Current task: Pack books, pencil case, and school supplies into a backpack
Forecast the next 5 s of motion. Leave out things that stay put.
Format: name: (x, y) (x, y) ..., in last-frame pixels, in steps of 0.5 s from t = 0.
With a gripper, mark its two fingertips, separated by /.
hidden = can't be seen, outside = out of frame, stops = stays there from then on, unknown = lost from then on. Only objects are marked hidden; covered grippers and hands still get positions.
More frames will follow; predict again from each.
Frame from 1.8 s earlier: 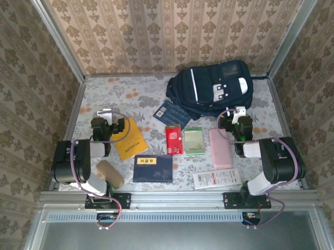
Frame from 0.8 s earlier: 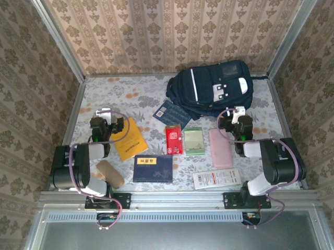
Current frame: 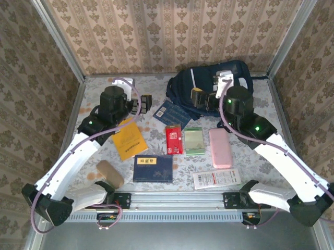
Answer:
navy backpack: (210, 89) (210, 89) (210, 89) (210, 89) (207, 89) (206, 88) (203, 82) (202, 87) (199, 93) stops
left gripper: (150, 96)/(150, 100) (152, 103)/(151, 106) (150, 101)/(149, 103) (149, 98)/(148, 100) (150, 98)/(149, 100) (151, 100)/(150, 102) (161, 107)/(160, 109) (185, 114)/(184, 116) (192, 115)/(191, 117) (194, 123)/(192, 126) (192, 124)/(191, 126)
right gripper: (194, 90)/(194, 93) (185, 82)/(186, 87) (186, 74)/(188, 80) (188, 75)/(190, 81) (187, 81)/(189, 85) (189, 79)/(191, 82) (195, 64)/(196, 67) (190, 69)/(191, 71) (184, 74)/(185, 77) (183, 73)/(184, 75) (182, 73)/(183, 75)

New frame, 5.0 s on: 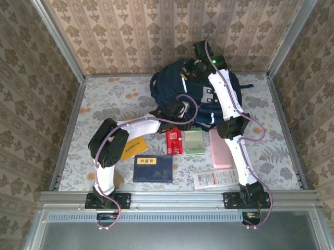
left gripper: (192, 124)/(191, 126) (188, 122)/(187, 124) (185, 122)/(184, 124) (183, 122)/(182, 124) (184, 122)/(183, 124) (185, 122)/(184, 124) (186, 121)/(185, 123) (188, 119)/(187, 121) (188, 119)/(187, 120) (180, 117)/(180, 119) (169, 112)/(168, 114)
right gripper: (182, 73)/(183, 75) (180, 71)/(181, 73) (178, 74)/(181, 78) (180, 76)/(187, 83) (192, 79)/(201, 87) (199, 85)/(207, 94) (199, 100)/(207, 114) (200, 111)/(207, 125) (204, 110)/(208, 119) (209, 109)/(211, 115) (211, 103)/(214, 108)

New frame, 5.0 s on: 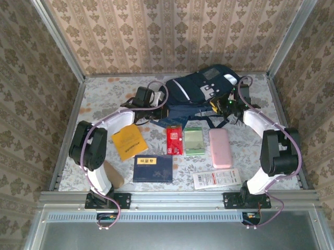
navy backpack: (201, 92) (199, 92) (201, 92) (202, 92) (203, 92) (205, 92) (205, 92) (204, 92) (206, 95) (207, 98) (208, 99)
left gripper: (169, 112)/(168, 114) (178, 115)/(178, 116) (182, 115)/(181, 116) (185, 115)/(185, 117) (188, 115)/(188, 117) (180, 111)/(179, 113) (173, 112)/(173, 114) (173, 111)/(173, 113) (176, 114)/(176, 116) (179, 116)/(179, 118) (181, 117)/(180, 119)
right gripper: (211, 103)/(214, 108) (216, 96)/(223, 107) (208, 99)/(215, 108) (201, 102)/(207, 109) (194, 105)/(198, 110) (201, 106)/(205, 110) (204, 106)/(208, 110) (204, 103)/(209, 110) (195, 107)/(201, 116) (189, 109)/(196, 120) (192, 106)/(200, 115)

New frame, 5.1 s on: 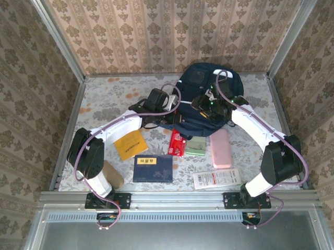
navy backpack: (208, 99) (207, 101) (207, 102) (207, 102) (208, 102) (208, 103) (209, 103) (210, 104) (210, 105) stops
left gripper: (181, 118)/(181, 119) (182, 118)/(181, 120) (182, 119)/(182, 120) (182, 119)/(182, 121) (182, 120)/(181, 121) (179, 119)/(179, 120) (177, 117)/(176, 119) (174, 116)/(173, 118) (179, 118)/(177, 120) (184, 120)/(182, 123) (187, 123)/(184, 126)
right gripper: (192, 106)/(201, 114) (196, 117)/(201, 128) (190, 107)/(193, 113) (190, 128)/(194, 132) (189, 129)/(192, 133) (191, 128)/(194, 131) (193, 126)/(196, 129) (196, 124)/(198, 127) stops

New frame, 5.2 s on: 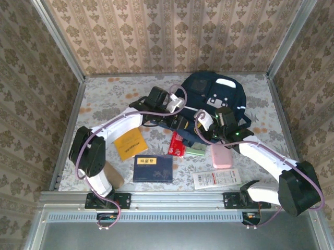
navy backpack: (210, 107) (210, 108) (210, 108) (211, 108) (211, 108) (213, 109) (215, 108) (195, 101) (182, 99) (174, 101) (172, 102)
left gripper: (188, 124)/(185, 128) (188, 128)/(182, 131) (186, 128)/(182, 130) (183, 125)/(181, 127) (179, 123)/(177, 125) (186, 124)/(185, 127) (193, 121)/(191, 123) (190, 120)/(188, 122) (190, 121)/(189, 123) (192, 124)/(191, 126) (190, 126)/(189, 128)
right gripper: (198, 124)/(199, 127) (198, 126)/(200, 128) (198, 126)/(200, 129) (195, 128)/(197, 130) (194, 131)/(196, 132) (198, 121)/(200, 127) (237, 121)/(240, 126) (226, 108)/(229, 115) (214, 104)/(219, 114) (202, 107)/(209, 119) (195, 114)/(203, 127)

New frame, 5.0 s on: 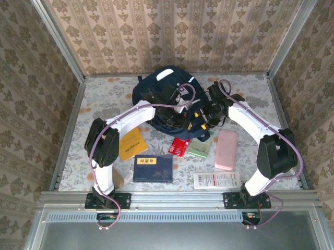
navy backpack: (172, 102) (171, 102) (170, 101) (170, 101) (170, 100) (170, 100) (172, 99) (175, 99) (178, 96) (176, 91) (156, 85)
left gripper: (190, 126)/(189, 128) (190, 125)/(188, 128) (192, 129)/(177, 132) (196, 125)/(184, 132) (194, 125)/(182, 133) (192, 125)/(183, 133) (185, 125)/(180, 131) (174, 125)/(172, 129) (160, 117)/(158, 120) (149, 109)/(148, 112) (137, 104)/(136, 106)
right gripper: (195, 114)/(203, 127) (194, 120)/(196, 126) (194, 119)/(196, 124) (196, 118)/(198, 123) (194, 118)/(196, 123) (192, 119)/(193, 124) (194, 117)/(196, 122) (200, 114)/(201, 118) (201, 110)/(203, 115) (200, 101)/(202, 106) (172, 85)/(175, 90)

